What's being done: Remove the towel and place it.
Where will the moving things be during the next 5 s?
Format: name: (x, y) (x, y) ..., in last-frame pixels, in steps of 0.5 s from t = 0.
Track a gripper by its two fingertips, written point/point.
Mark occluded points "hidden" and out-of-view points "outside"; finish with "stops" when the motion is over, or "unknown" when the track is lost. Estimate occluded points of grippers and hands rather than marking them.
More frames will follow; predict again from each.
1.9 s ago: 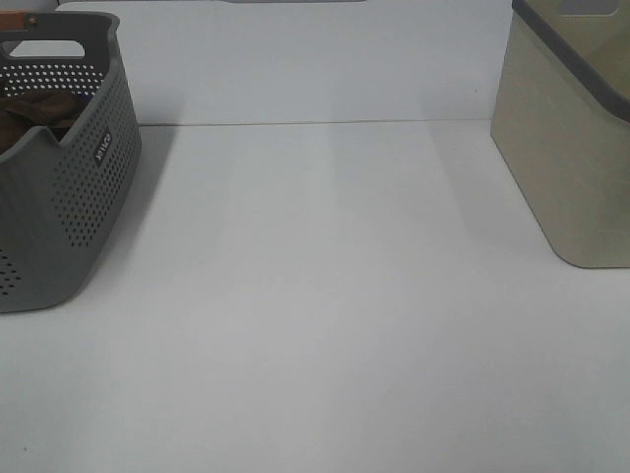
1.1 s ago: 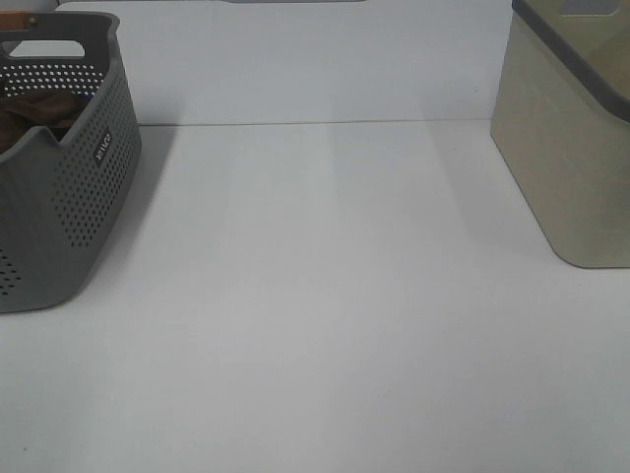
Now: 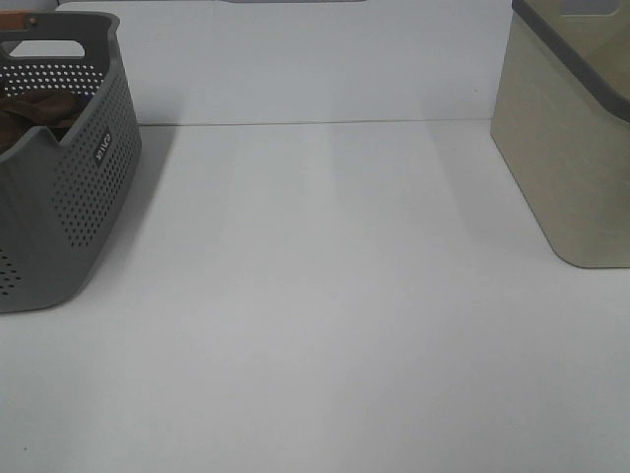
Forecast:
left gripper: outside outside outside outside outside outside outside outside outside (0, 63)/(7, 64) (0, 90)/(13, 90)

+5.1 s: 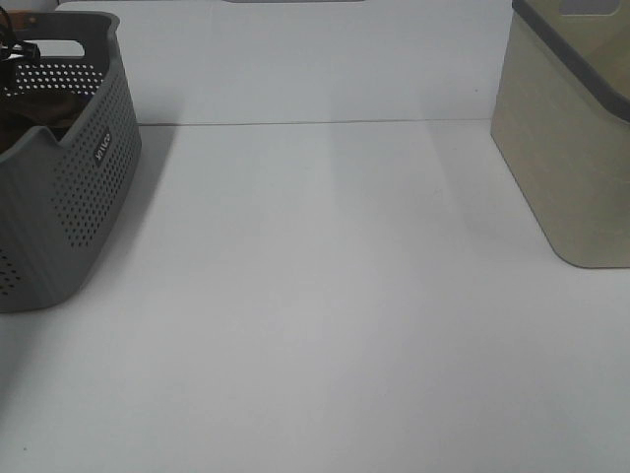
brown towel: (31, 120) (31, 120) (31, 120) (31, 107) (30, 84) (55, 65) (172, 74) (207, 86) (243, 97) (276, 108) (276, 104)
left gripper: (0, 94)/(14, 94) (0, 109)/(17, 107) (6, 113)/(14, 113) outside outside outside outside outside outside outside outside
right gripper: outside outside outside outside outside outside outside outside outside (437, 149)/(470, 125) (413, 193)/(436, 168)

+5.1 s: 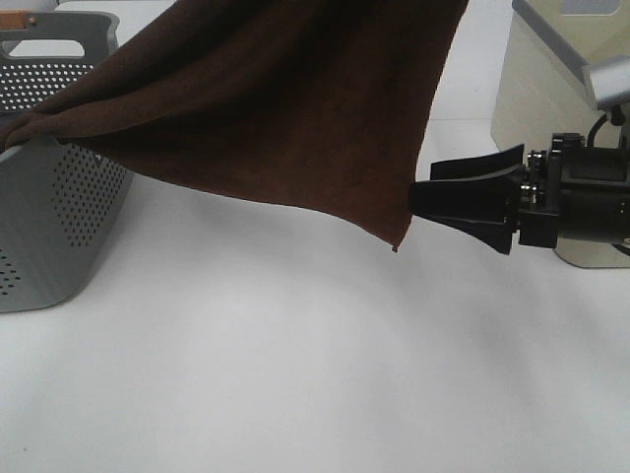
brown towel: (276, 103) (281, 105) (286, 107) (292, 110) (322, 131) (359, 121) (392, 112) (377, 102) (363, 91) (336, 69) (355, 77)
right gripper: (409, 199)/(431, 173) (399, 198)/(415, 179) (389, 196)/(400, 186) (383, 194)/(388, 190) (468, 167)/(471, 162) outside outside outside outside outside outside

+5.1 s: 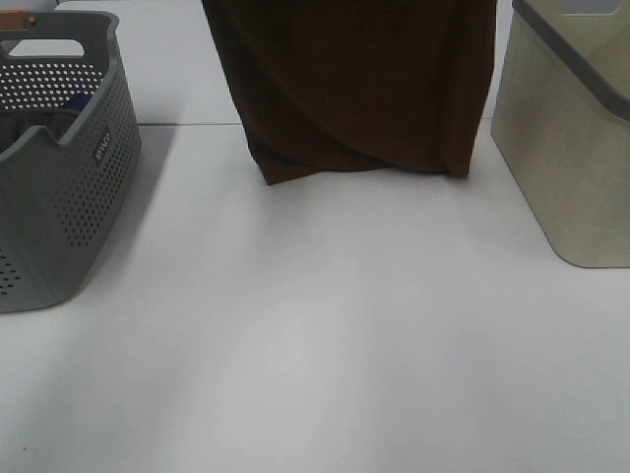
brown towel: (359, 79) (355, 93) (365, 147) (347, 244) (332, 306) (332, 326) (332, 332) stops
left gripper: outside (175, 14)/(181, 14) (148, 129)/(155, 129) (108, 299)/(117, 299) (83, 417)/(103, 417) (69, 458)/(129, 458) (70, 451)/(153, 471) (110, 346)/(193, 374) (169, 192)/(244, 211) (181, 139)/(245, 149) (195, 142)/(251, 147)
right gripper: outside outside (508, 85)/(513, 89) (536, 239)/(543, 243) (570, 362)/(580, 368) (582, 401)/(599, 414) (563, 390)/(581, 405) (533, 281)/(556, 293) (505, 121)/(537, 131) (453, 87)/(482, 93) (418, 120)/(444, 120)

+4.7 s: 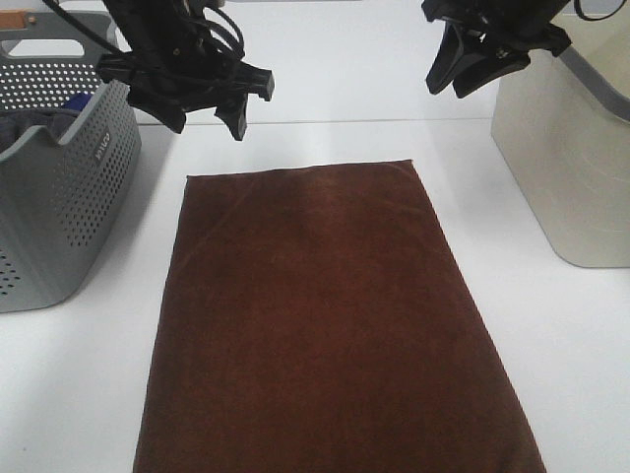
brown towel: (332, 332) (332, 332) (332, 332) (332, 332) (332, 332) (339, 331) (340, 331) (341, 330) (341, 328) (340, 321) (339, 313)
left gripper: (179, 133)/(239, 140) (202, 146)/(257, 151) (203, 144)/(256, 153) (203, 144)/(256, 153) (204, 143)/(256, 153) (207, 135)/(257, 145) (209, 150)/(252, 157) (210, 166)/(246, 171) (215, 172)/(244, 174) (233, 147)/(249, 148) (249, 122)/(255, 122)
right gripper: (432, 91)/(460, 96) (411, 134)/(436, 132) (403, 159)/(425, 156) (399, 170)/(421, 167) (407, 170)/(411, 169) (430, 157)/(435, 156) (433, 155)/(438, 154) (434, 154)/(439, 153) (435, 149)/(440, 148) (433, 133)/(438, 132) (431, 114)/(436, 114)

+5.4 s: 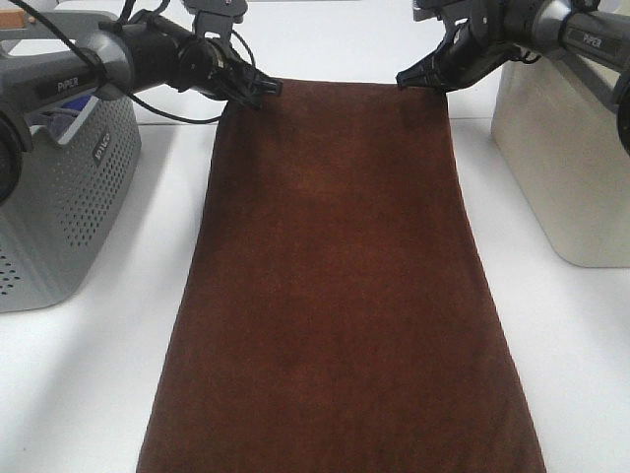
brown towel: (339, 296) (340, 288) (338, 298) (337, 302) (336, 307) stops
left gripper: (252, 100)/(258, 100) (246, 91)/(252, 91) (246, 101)/(252, 101) (245, 76)/(259, 77) (244, 51)/(265, 54) outside outside outside outside outside outside
right gripper: (429, 87)/(434, 88) (417, 68)/(422, 69) (409, 94)/(414, 95) (411, 73)/(422, 72) (413, 53)/(430, 49) outside outside outside outside outside outside

